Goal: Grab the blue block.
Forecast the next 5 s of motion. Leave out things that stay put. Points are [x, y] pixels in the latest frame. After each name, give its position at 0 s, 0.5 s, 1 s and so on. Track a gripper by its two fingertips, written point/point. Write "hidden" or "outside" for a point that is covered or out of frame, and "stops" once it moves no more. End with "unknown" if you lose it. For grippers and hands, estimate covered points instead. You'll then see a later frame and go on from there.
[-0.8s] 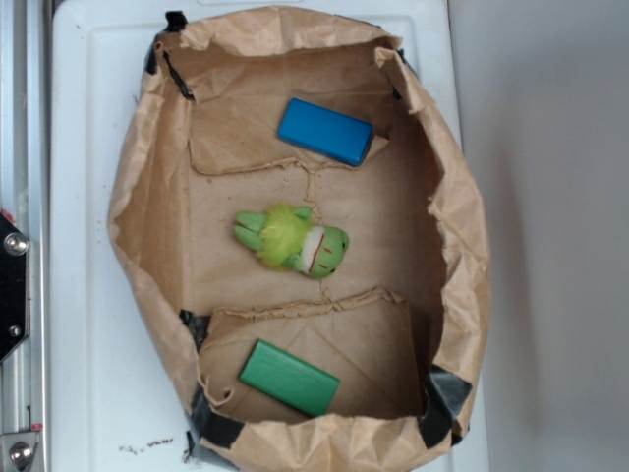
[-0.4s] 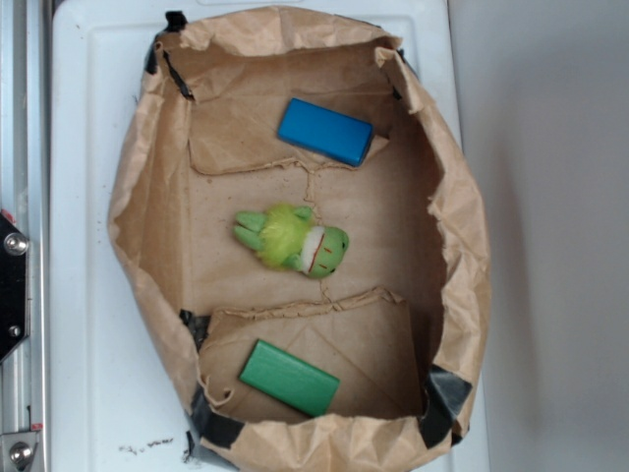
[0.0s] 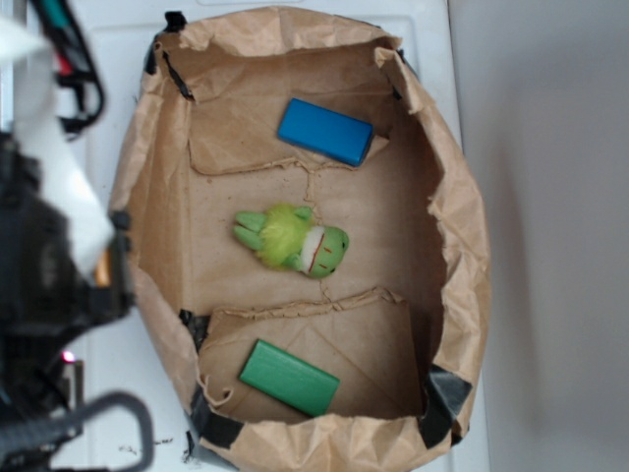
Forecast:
black robot gripper: [44, 379]/[44, 182] [180, 336]/[195, 142] [218, 297]/[239, 114] [256, 258]/[283, 87] [295, 218]/[326, 59] [306, 210]/[336, 63] [318, 202]/[346, 67] [320, 200]/[346, 71] [319, 201]/[345, 72] [311, 202]/[340, 74] [301, 202]/[330, 76]

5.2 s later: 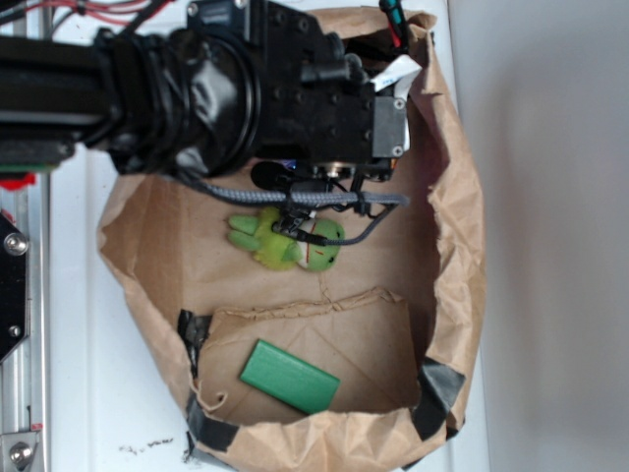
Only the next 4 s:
blue block: [316, 138] [316, 138] [316, 138] hidden hidden [319, 138] [305, 144] [286, 152] [234, 149]
black robot gripper: [297, 203]/[326, 77] [304, 201]/[330, 77] [305, 199]/[330, 79] [309, 174]/[323, 106] [310, 165]/[320, 115] [314, 163]/[324, 113] [300, 171]/[310, 117] [282, 183]/[291, 122] [229, 183]/[238, 116]

